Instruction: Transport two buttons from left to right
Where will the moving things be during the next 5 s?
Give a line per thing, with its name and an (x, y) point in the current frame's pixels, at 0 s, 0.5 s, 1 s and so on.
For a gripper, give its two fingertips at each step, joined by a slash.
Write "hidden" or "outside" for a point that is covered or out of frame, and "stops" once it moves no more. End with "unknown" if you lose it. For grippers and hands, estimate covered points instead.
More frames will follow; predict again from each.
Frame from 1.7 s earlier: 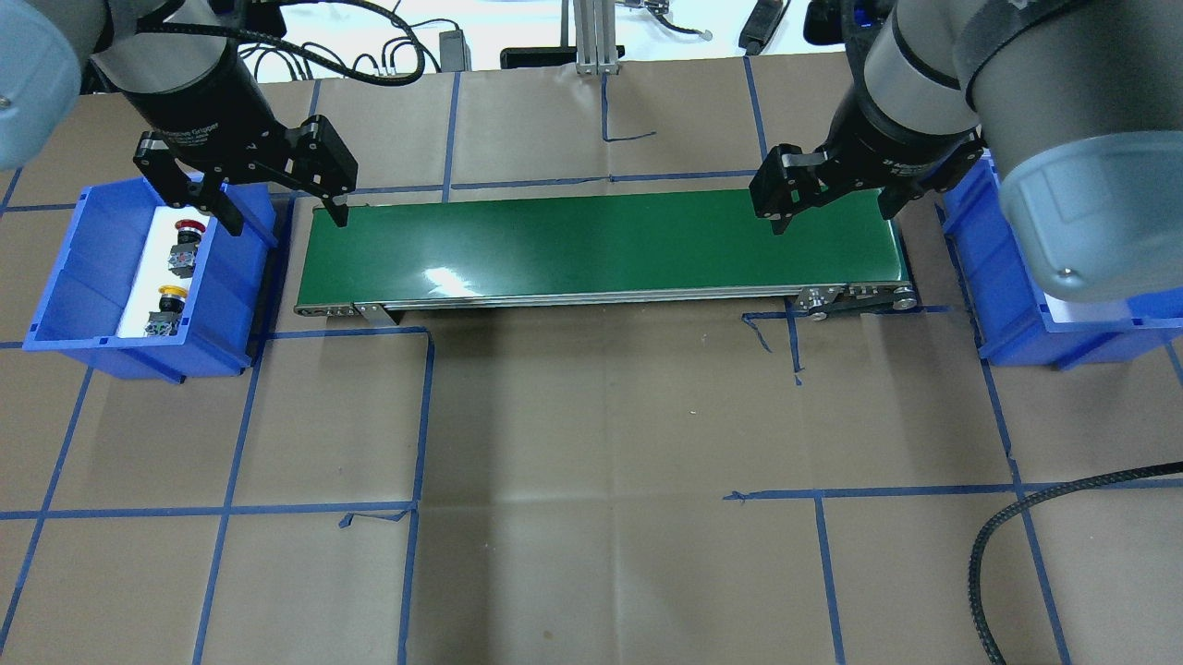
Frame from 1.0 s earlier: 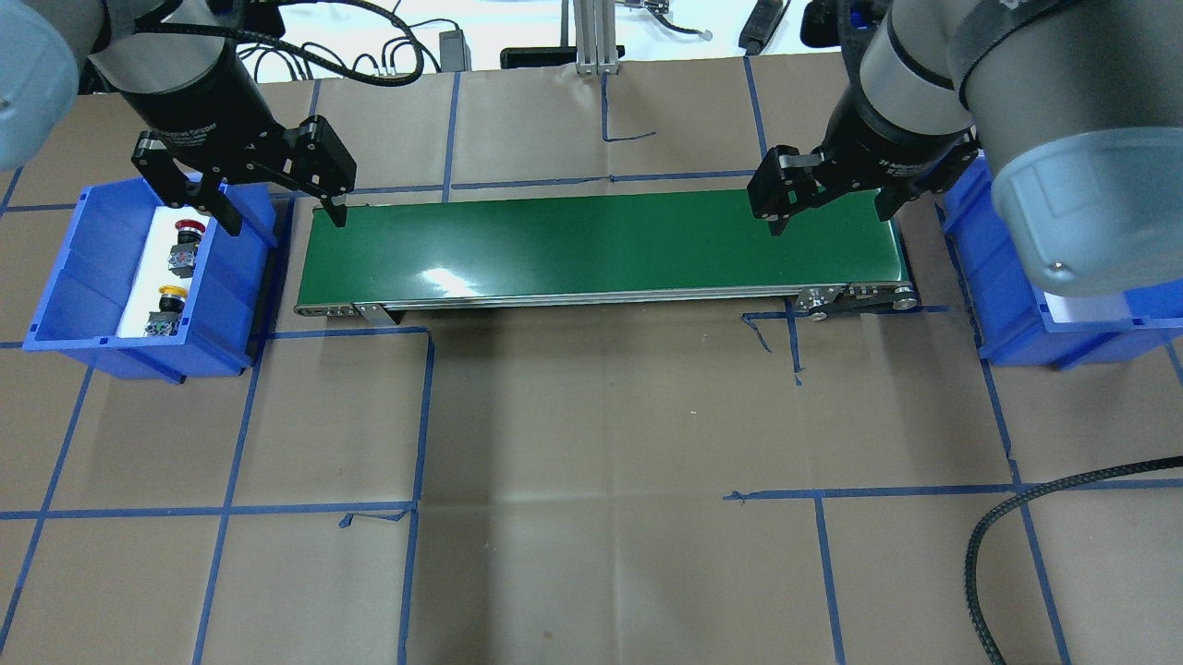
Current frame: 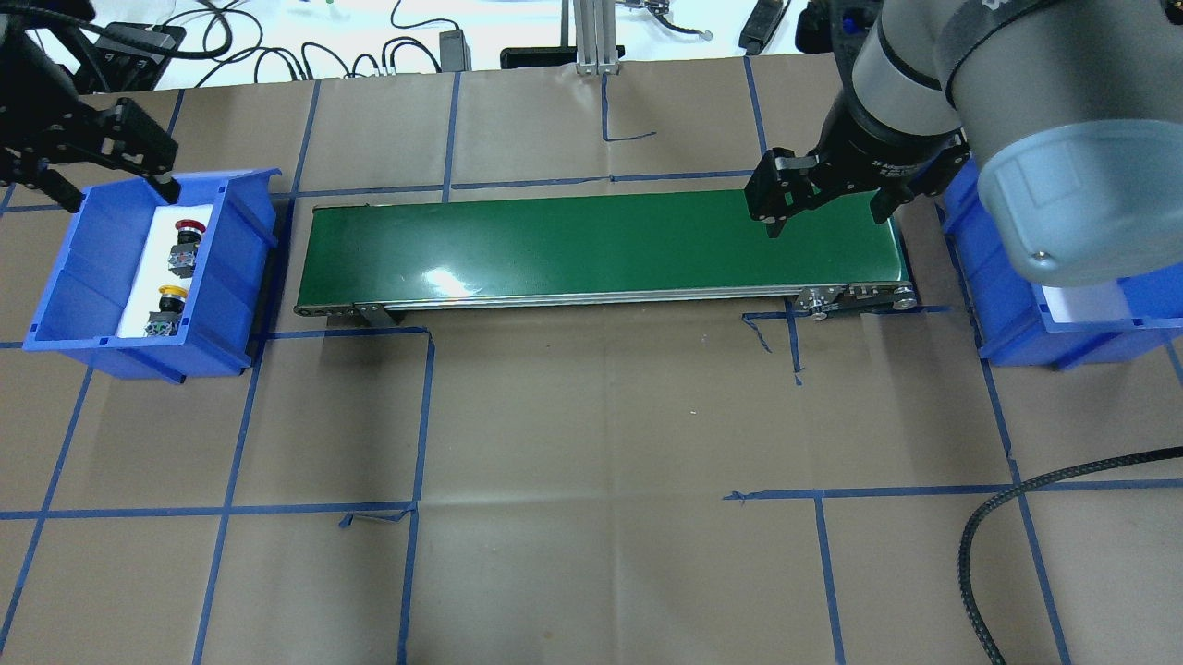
yellow-capped push button: (166, 310) (166, 310) (166, 310) (166, 310) (166, 310) (166, 310) (152, 307) (102, 274) (66, 226) (176, 208) (265, 224)
robot's left gripper: (80, 206)/(170, 197) (9, 225)/(90, 220) (60, 242)/(130, 237) (102, 276)/(166, 271) (135, 311)/(197, 306) (153, 319)/(199, 316) (156, 314)/(182, 312) (79, 273)/(108, 270) (52, 228)/(84, 226) (184, 199)/(217, 195) (324, 215)/(355, 209)

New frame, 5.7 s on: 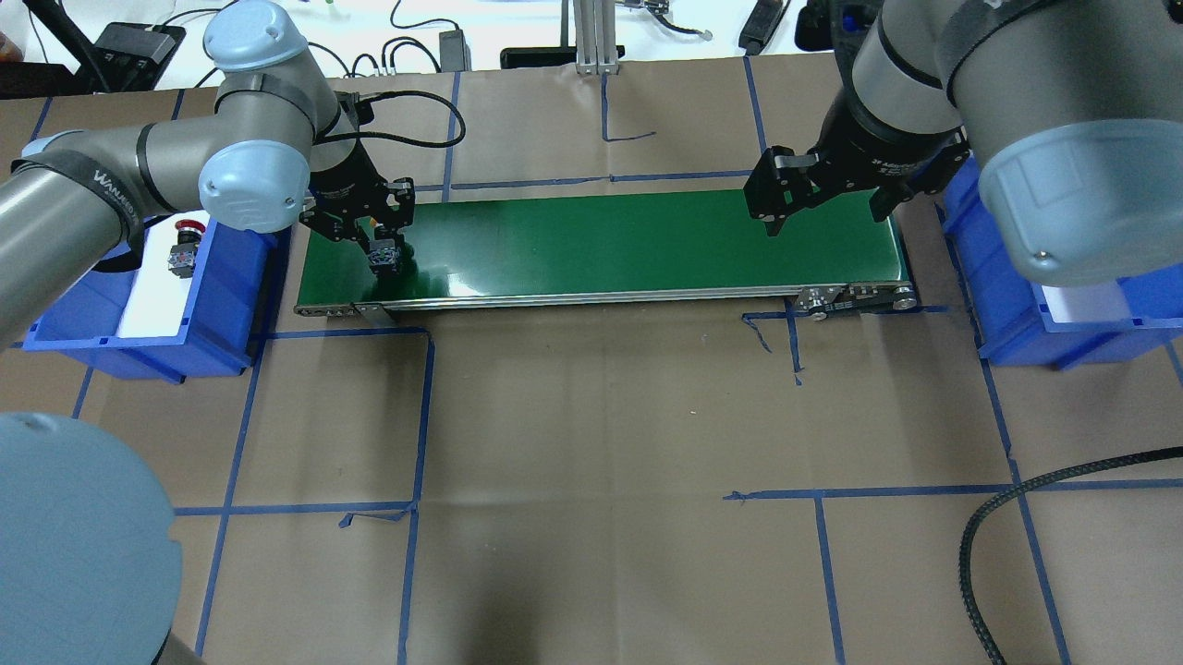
yellow-capped push button: (384, 246) (400, 250) (418, 250) (434, 249) (451, 249) (467, 248) (484, 246) (502, 246) (519, 244) (534, 244) (552, 242)
red-capped push button: (185, 248) (185, 248) (185, 248) (185, 248) (185, 248) (185, 248) (185, 248) (185, 248) (185, 248) (181, 238) (128, 215)
robot's left gripper: (373, 249)/(400, 243) (345, 224)/(403, 210) (294, 175)/(368, 157) (205, 156)/(280, 143) (88, 184)/(160, 177) (87, 216)/(155, 210) (123, 238)/(185, 233) (148, 249)/(207, 245) (166, 253)/(208, 250) (171, 242)/(196, 239) (116, 214)/(144, 211)

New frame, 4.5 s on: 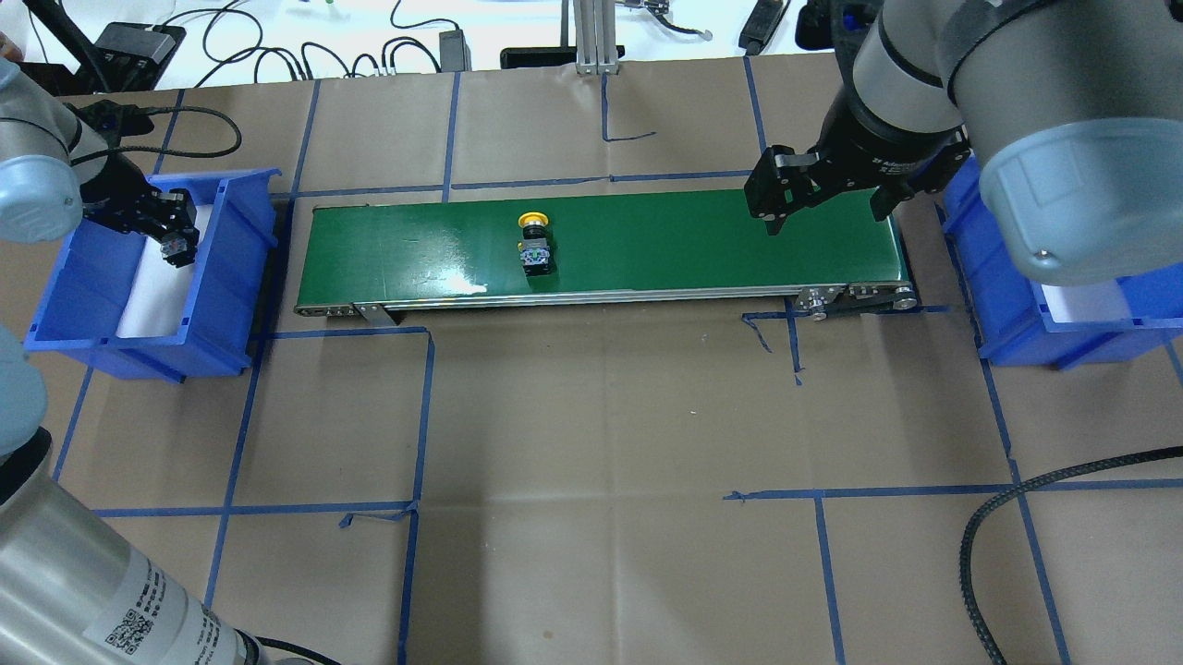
yellow-capped push button: (534, 244) (552, 242) (569, 242) (586, 241) (603, 240) (621, 239) (638, 238) (654, 238) (671, 238) (687, 236) (704, 236)
red-capped push button: (181, 238) (127, 214) (162, 200) (274, 194) (347, 218) (359, 232) (371, 241) (383, 242) (401, 243) (417, 243) (432, 242)
robot's left gripper: (171, 241)/(195, 239) (115, 214)/(143, 211) (133, 202)/(162, 199) (262, 190)/(291, 188) (343, 220)/(371, 218) (357, 238)/(383, 238) (356, 241)/(382, 242) (325, 215)/(385, 215) (284, 183)/(356, 181) (239, 201)/(325, 194) (230, 263)/(321, 254)
robot's right gripper: (773, 223)/(870, 212) (773, 224)/(870, 213) (772, 223)/(869, 211) (771, 220)/(867, 208) (770, 220)/(867, 208) (773, 220)/(870, 208) (765, 230)/(858, 219) (762, 231)/(853, 220) (756, 223)/(845, 212) (748, 194)/(833, 184) (743, 185)/(825, 177)

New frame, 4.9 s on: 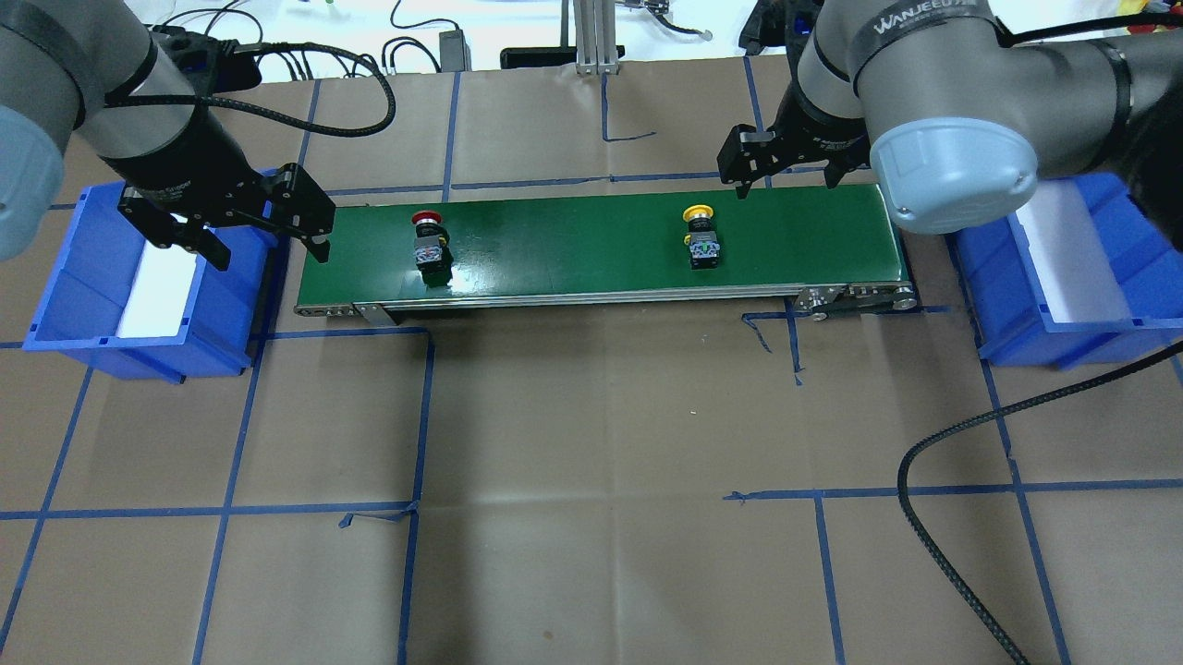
yellow-capped push button: (702, 236) (719, 236) (734, 235) (751, 235) (759, 235) (803, 206) (981, 143) (1145, 166) (1103, 226) (1089, 252) (1075, 278)
red-capped push button: (431, 242) (446, 242) (462, 242) (478, 241) (494, 240) (509, 240) (528, 238) (544, 238) (563, 236) (580, 236) (598, 235)
robot's right gripper: (743, 187)/(825, 178) (735, 157)/(811, 150) (725, 187)/(794, 181) (721, 218)/(786, 213) (731, 246)/(779, 242) (784, 212)/(813, 210) (970, 139)/(1005, 137) (1110, 174)/(1141, 167) (1076, 245)/(1103, 239) (1037, 290)/(1062, 284) (1041, 315)/(1067, 308)

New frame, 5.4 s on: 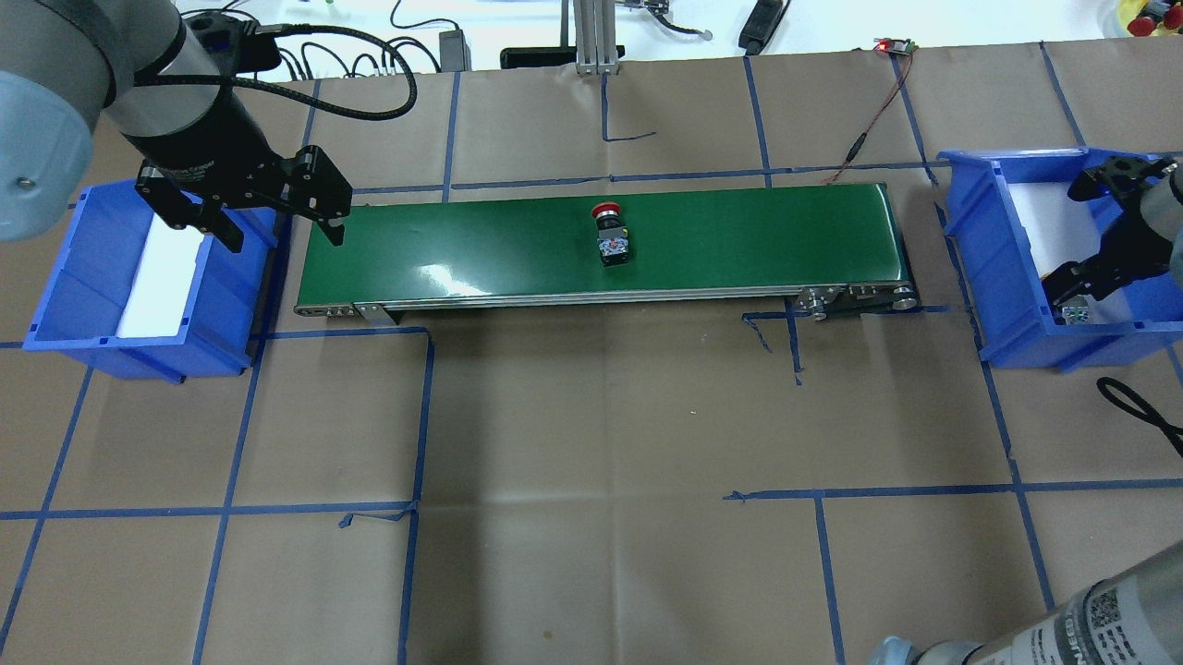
red-capped push button: (612, 235) (629, 234) (646, 233) (664, 232) (682, 231) (700, 231) (717, 229) (734, 229) (765, 221) (837, 192) (961, 147)
robot's right gripper: (1042, 308)/(1089, 295) (1105, 232)/(1178, 216) (1014, 121)/(1099, 112) (788, 121)/(871, 121) (730, 147)/(809, 150) (727, 166)/(804, 168) (717, 184)/(788, 186) (711, 218)/(776, 219) (726, 235)/(777, 235) (805, 199)/(836, 200) (1009, 131)/(1045, 131)

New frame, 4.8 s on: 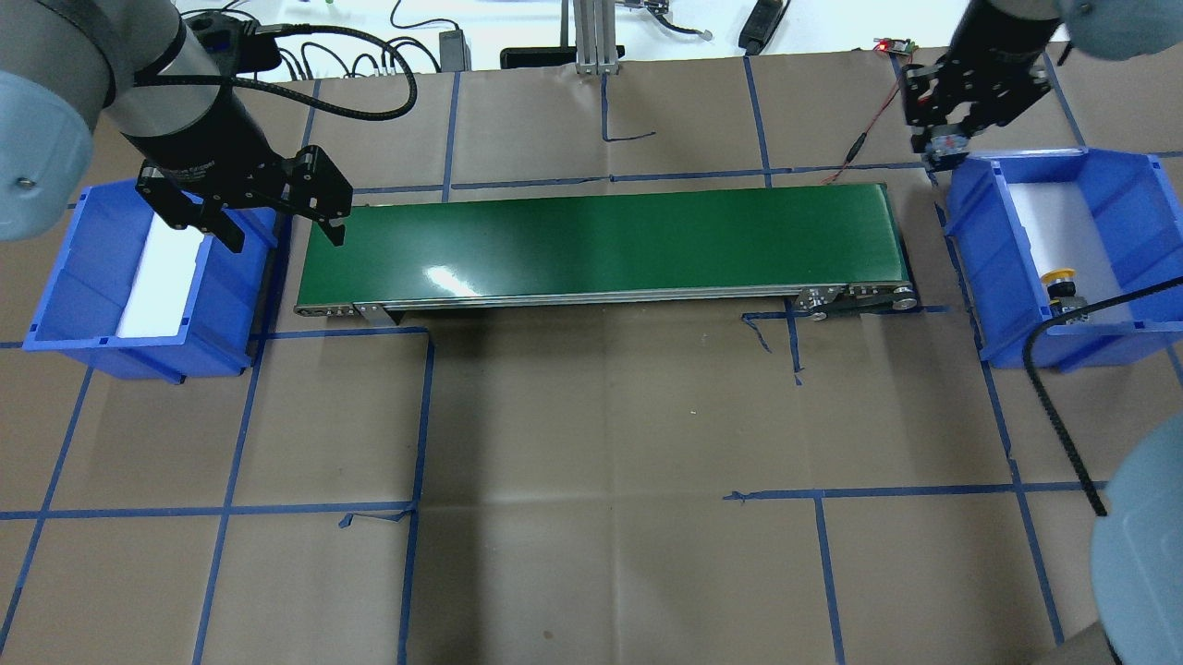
red-capped push button: (945, 139) (987, 160) (1029, 182) (1065, 202) (1049, 212) (1039, 218) stops
robot's right gripper: (925, 145)/(960, 146) (1073, 136)/(1108, 136) (1065, 179)/(1096, 179) (1046, 211)/(1074, 210) (1026, 229)/(1054, 229) (1021, 210)/(1072, 208) (1067, 129)/(1147, 126) (999, 63)/(1095, 67) (805, 87)/(905, 81) (767, 121)/(870, 115) (780, 188)/(886, 183)

